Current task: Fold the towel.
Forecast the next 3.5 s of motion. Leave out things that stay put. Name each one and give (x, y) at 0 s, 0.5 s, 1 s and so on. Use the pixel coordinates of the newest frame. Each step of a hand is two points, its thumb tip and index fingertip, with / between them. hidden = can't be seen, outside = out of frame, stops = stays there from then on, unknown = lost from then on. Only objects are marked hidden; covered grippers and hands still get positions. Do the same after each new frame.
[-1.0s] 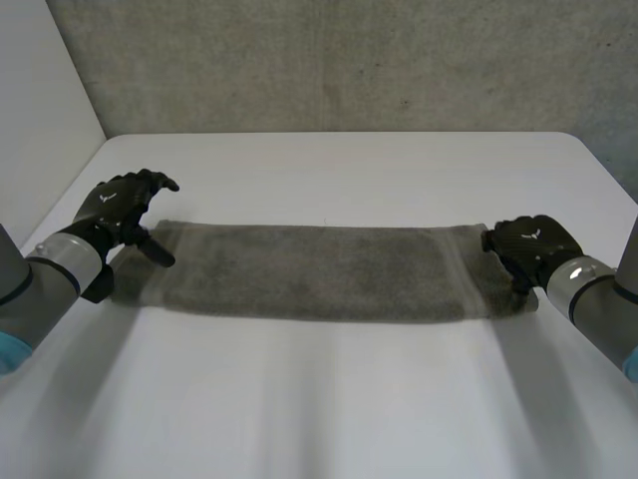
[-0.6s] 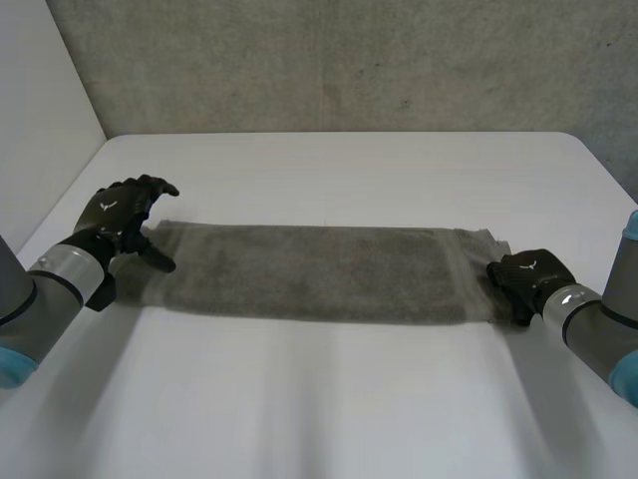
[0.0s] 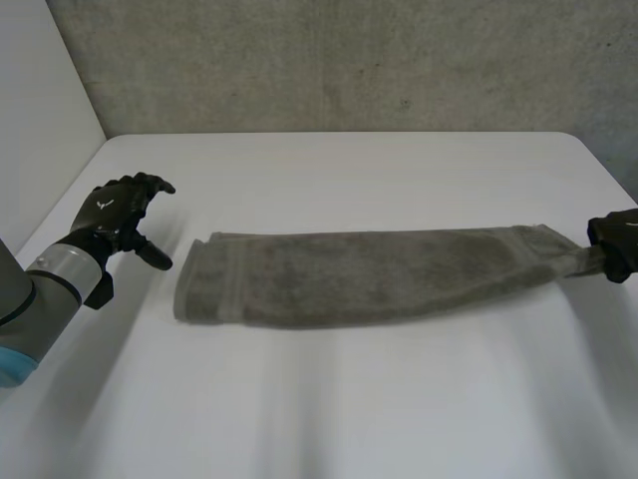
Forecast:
gray towel: (371, 276) (408, 279) (364, 279) (355, 283) (340, 283) (314, 275) (311, 281) (311, 281)
left hand: (168, 265)/(173, 192) (168, 265)/(173, 192) (171, 267)/(177, 193) (180, 271)/(187, 196) (192, 273)/(200, 197) (201, 258)/(209, 177) (243, 258)/(251, 176) (294, 289)/(304, 210)
right hand: (614, 277)/(595, 251) outside (348, 279)/(311, 231) (405, 284)/(369, 240) (391, 274)/(363, 236) (309, 296)/(271, 247) (343, 306)/(299, 224) (367, 307)/(337, 223)

